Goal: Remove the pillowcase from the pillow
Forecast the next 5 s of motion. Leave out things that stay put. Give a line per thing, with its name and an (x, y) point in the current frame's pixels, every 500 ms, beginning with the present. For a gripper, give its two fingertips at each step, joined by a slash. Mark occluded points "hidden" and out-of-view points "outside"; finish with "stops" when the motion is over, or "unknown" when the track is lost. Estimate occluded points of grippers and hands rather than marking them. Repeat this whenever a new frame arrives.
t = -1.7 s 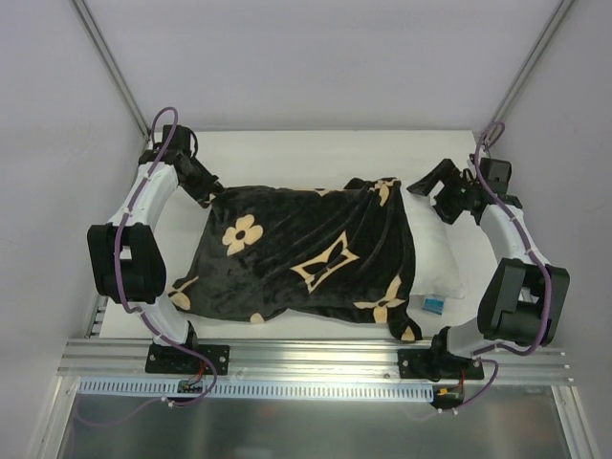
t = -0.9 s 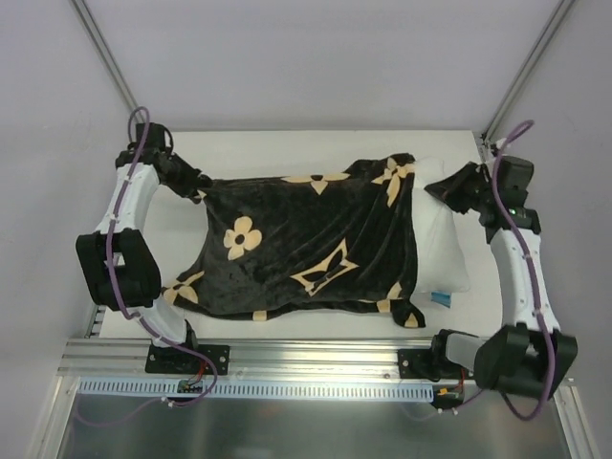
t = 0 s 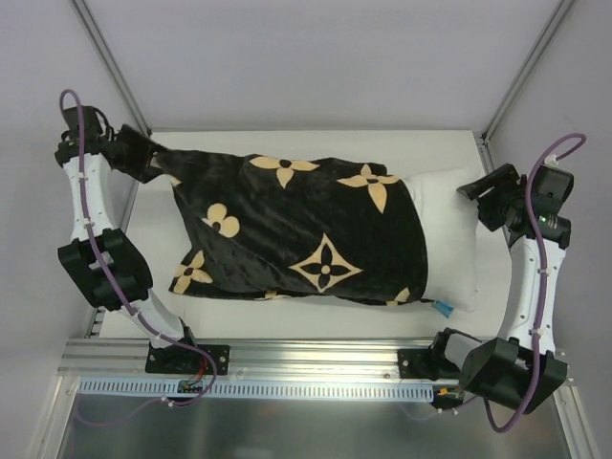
black patterned pillowcase: (296, 230) (305, 231) (307, 231) (301, 228) (291, 228) (278, 245) (279, 249) (281, 251) (281, 251) (279, 249) (289, 254)
white pillow: (360, 232) (355, 232) (351, 230) (349, 226) (351, 229) (361, 241) (354, 249) (350, 252) (349, 253) (342, 248) (375, 249)
robot's left gripper: (166, 168)/(171, 153) (211, 211)/(237, 195) (229, 284)/(252, 271) (228, 256)/(228, 256) (195, 252)/(195, 252) (167, 246)/(167, 246) (185, 234)/(205, 208) (222, 187)/(245, 168) (253, 194)/(257, 192) (214, 180)/(214, 180) (194, 182)/(194, 182)
robot's right gripper: (461, 189)/(473, 207) (443, 213)/(471, 233) (425, 248)/(425, 249) (431, 237)/(431, 237) (436, 238)/(436, 238) (452, 231)/(452, 231) (427, 186)/(456, 205) (395, 213)/(427, 225) (394, 227)/(394, 227) (402, 222)/(402, 222) (437, 222)/(437, 222)

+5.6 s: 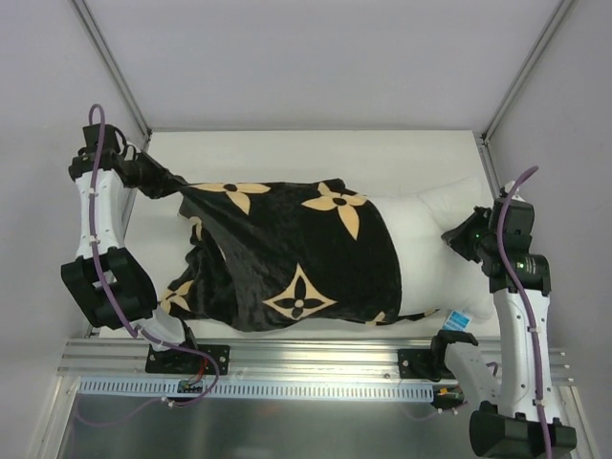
black patterned pillowcase: (288, 253) (283, 251) (280, 253) (276, 250) (273, 246) (275, 238) (275, 228) (263, 233) (262, 246) stops
white pillow: (377, 252) (377, 256) (374, 253) (366, 243) (361, 238) (356, 234) (359, 229) (375, 233) (378, 245) (384, 256) (383, 256)
robot's left gripper: (186, 185)/(186, 185) (200, 179)/(202, 177) (229, 228)/(257, 218) (250, 292)/(265, 289) (259, 281)/(259, 281) (253, 258)/(253, 258) (258, 215)/(258, 215) (191, 205)/(191, 205) (191, 215)/(212, 193) (238, 180)/(262, 165) (286, 195)/(286, 195)
robot's right gripper: (448, 235)/(448, 236) (444, 237)/(447, 240) (435, 249)/(466, 267) (408, 252)/(436, 267) (403, 241)/(432, 256) (403, 259)/(434, 271) (426, 223)/(426, 223) (461, 250)/(461, 250) (451, 234)/(480, 256) (418, 198)/(449, 212) (405, 220)/(405, 220)

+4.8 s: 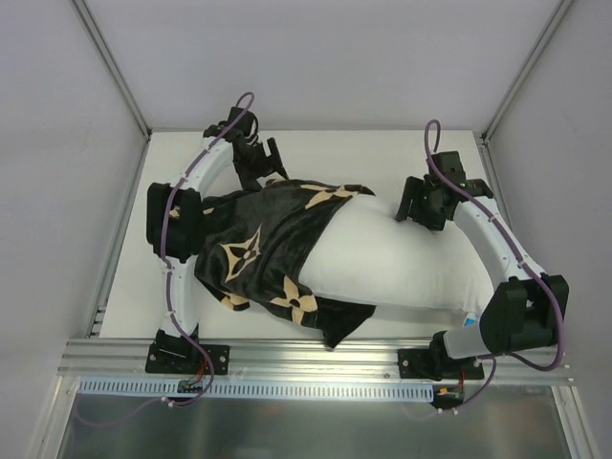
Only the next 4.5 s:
black patterned pillowcase: (262, 250) (256, 250) (246, 247) (230, 241) (243, 247) (242, 246) (236, 233) (210, 229) stops
white pillow: (382, 255) (385, 256) (395, 256) (417, 253) (413, 249) (414, 249) (422, 244) (408, 216) (400, 218) (394, 219)
robot's left gripper: (268, 190)/(290, 178) (269, 190)/(269, 190) (194, 180)/(194, 180) (167, 169)/(167, 168) (233, 233)/(262, 223) (244, 277)/(264, 272) (210, 229)/(210, 229) (183, 187)/(183, 187) (185, 220)/(212, 200) (194, 198)/(226, 185)
robot's right gripper: (396, 219)/(418, 226) (414, 220)/(414, 220) (447, 230)/(447, 230) (466, 239)/(468, 241) (415, 225)/(451, 231) (374, 255)/(408, 248) (407, 216)/(407, 216) (397, 177)/(398, 177) (371, 180)/(404, 185) (424, 202)/(463, 208)

